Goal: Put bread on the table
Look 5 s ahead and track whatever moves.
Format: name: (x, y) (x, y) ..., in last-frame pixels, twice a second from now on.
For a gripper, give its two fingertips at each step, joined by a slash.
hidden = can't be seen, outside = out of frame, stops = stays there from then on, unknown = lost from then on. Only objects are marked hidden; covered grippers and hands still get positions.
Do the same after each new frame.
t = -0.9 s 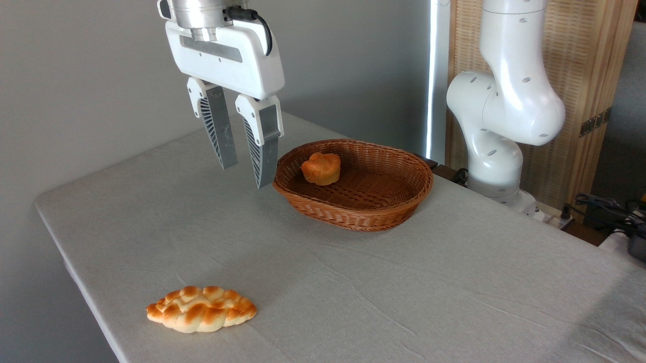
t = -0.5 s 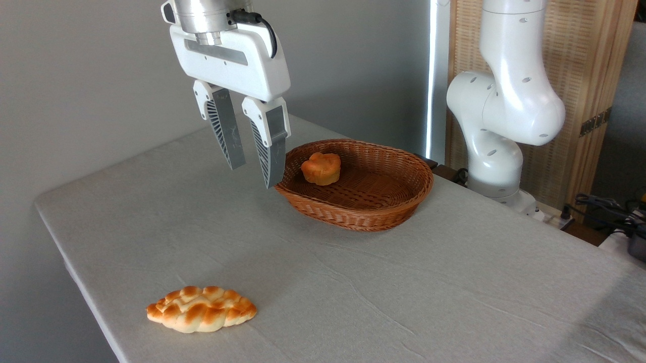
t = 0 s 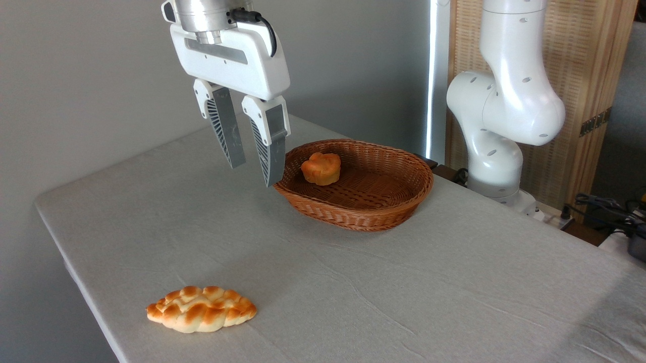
robot gripper: (238, 165)/(275, 185) (253, 153)/(284, 172) (271, 150)/(294, 167) (292, 154)/(306, 168) (313, 157)/(317, 169) (315, 160)/(320, 173) (318, 163)/(323, 177) (322, 166)/(328, 180) (325, 168)/(330, 183) (326, 170)/(330, 181) (322, 172)/(325, 178)

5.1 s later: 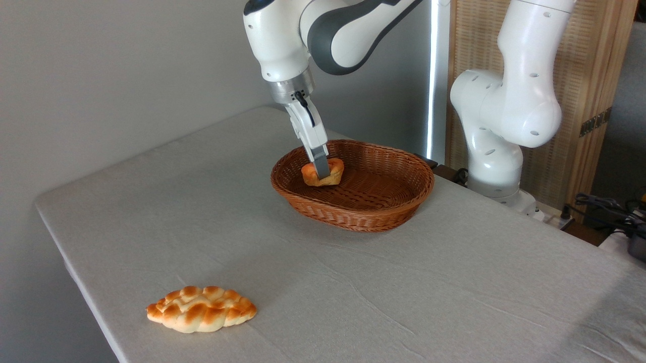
small round bread roll: (323, 172) (308, 150) (251, 180) (248, 207) (245, 234) (242, 255) stops
robot gripper: (321, 172)/(324, 177) (307, 150)/(310, 154) (249, 178)/(254, 184) (236, 182)/(244, 194) (223, 186)/(233, 204) (215, 185)/(231, 207) (230, 162)/(258, 181) (239, 154)/(274, 173) (239, 154)/(274, 173) (240, 156)/(276, 174) (244, 160)/(281, 177)

